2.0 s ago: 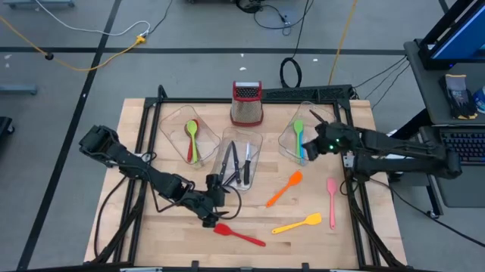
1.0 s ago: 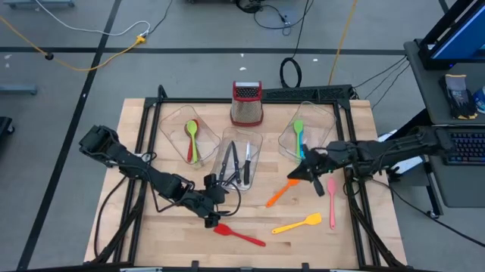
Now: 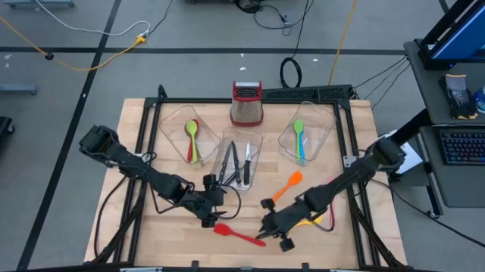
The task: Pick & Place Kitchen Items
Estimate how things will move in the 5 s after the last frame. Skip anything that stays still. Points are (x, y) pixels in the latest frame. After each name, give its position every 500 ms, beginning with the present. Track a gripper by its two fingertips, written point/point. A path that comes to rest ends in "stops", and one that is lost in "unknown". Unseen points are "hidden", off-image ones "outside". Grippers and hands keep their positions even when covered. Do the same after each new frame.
robot's left gripper: (227, 193)/(227, 211) (224, 198)/(223, 217) (224, 199)/(222, 218) (224, 200)/(222, 218) (222, 205)/(219, 224) (220, 210)/(216, 229) (220, 209)/(217, 228) (219, 210)/(216, 229) (219, 211)/(215, 230) (208, 214)/(205, 233) (205, 218)/(202, 237)
robot's right gripper: (261, 236)/(260, 233) (258, 247)/(255, 237) (256, 246)/(254, 234) (255, 248)/(255, 236) (262, 236)/(263, 228) (264, 229)/(264, 228) (259, 228)/(259, 228) (249, 229)/(249, 226) (235, 235)/(234, 224) (224, 236)/(222, 225) (224, 231)/(224, 220)

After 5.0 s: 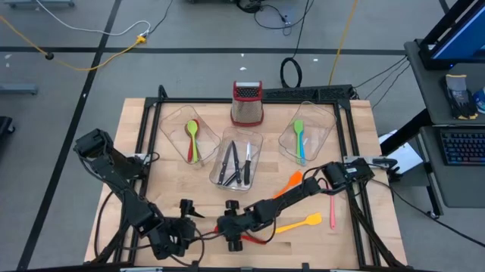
red spatula: (238, 235) (239, 235) (239, 233) (239, 232) (268, 227) (285, 202) (298, 171) (306, 155) (309, 146) (312, 136) (312, 132)
robot's left gripper: (205, 218)/(202, 237) (205, 217)/(203, 236) (205, 217)/(202, 236) (205, 217)/(202, 236) (204, 218)/(202, 238) (208, 210)/(207, 229) (213, 203)/(212, 221) (207, 197)/(204, 216) (198, 190)/(193, 209) (194, 188)/(189, 207) (194, 190)/(188, 209)
robot's right gripper: (224, 231)/(224, 220) (232, 232)/(232, 223) (238, 232)/(238, 227) (239, 231)/(239, 230) (251, 233)/(251, 233) (264, 201)/(264, 201) (281, 159)/(282, 158) (285, 132)/(285, 131) (297, 112)/(298, 111) (305, 108)/(306, 108) (311, 119)/(312, 119)

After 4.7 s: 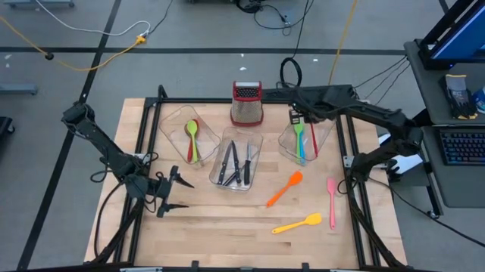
red spatula: (313, 132) (311, 133) (308, 134) (305, 138) stops
robot's right gripper: (311, 117)/(311, 117) (307, 116)/(307, 115) (307, 119)/(307, 119) (303, 123)/(305, 122) (302, 118)/(303, 118) (296, 126)/(296, 126) (290, 155)/(290, 155) (286, 162)/(286, 161) (279, 193)/(279, 193) (297, 194)/(297, 194) (296, 195)/(294, 190)

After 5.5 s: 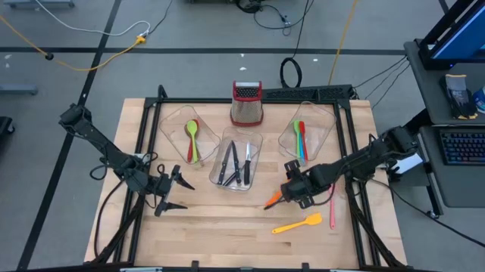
orange spoon: (286, 188) (286, 188) (287, 188) (287, 188) (286, 188) (286, 188) (286, 188) (286, 188) (285, 188) (284, 189) (277, 195)
robot's right gripper: (292, 190)/(289, 180) (296, 183)/(292, 173) (296, 183)/(293, 173) (298, 182)/(295, 173) (292, 185)/(288, 175) (298, 190)/(293, 182) (300, 188)/(294, 180) (295, 188)/(289, 180) (305, 188)/(300, 182) (303, 189)/(302, 187) (291, 191)/(290, 190)

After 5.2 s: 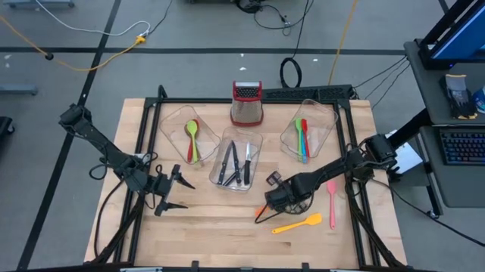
orange spoon: (274, 197) (271, 199) (271, 199) (271, 199) (269, 197) (268, 194) (274, 199) (279, 188) (279, 169) (274, 171) (269, 186)
robot's left gripper: (195, 189)/(188, 208) (195, 190)/(188, 209) (195, 190)/(188, 208) (195, 190)/(188, 208) (195, 190)/(188, 208) (195, 190)/(188, 208) (195, 190)/(188, 208) (195, 190)/(188, 209) (192, 185)/(183, 205) (218, 180)/(214, 199) (243, 179)/(245, 196)
robot's right gripper: (281, 195)/(281, 195) (274, 200)/(274, 200) (286, 194)/(283, 190) (289, 195)/(283, 185) (291, 197)/(286, 188) (287, 192)/(286, 191) (287, 199)/(287, 198) (287, 182)/(286, 181) (289, 153)/(289, 153) (281, 155)/(281, 154) (274, 170)/(274, 170)

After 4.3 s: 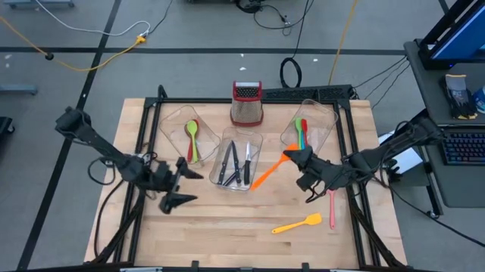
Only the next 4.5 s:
orange spoon: (276, 165) (271, 180) (266, 193) (263, 196) (259, 193) (258, 189) (259, 186) (261, 183) (262, 175) (261, 179)
robot's left gripper: (203, 178)/(196, 198) (237, 183)/(237, 202) (249, 183)/(251, 197) (255, 196)/(256, 208) (256, 198)/(256, 210) (256, 203)/(255, 204) (256, 196)/(256, 196) (257, 193)/(257, 194) (262, 182)/(262, 183) (262, 182)/(262, 182)
robot's right gripper: (285, 152)/(284, 152) (276, 162)/(276, 162) (273, 181)/(273, 181) (268, 183)/(268, 183) (265, 177)/(265, 177) (265, 176)/(264, 176) (268, 174)/(268, 171) (279, 167)/(282, 160) (279, 170)/(287, 160) (263, 183)/(268, 169)

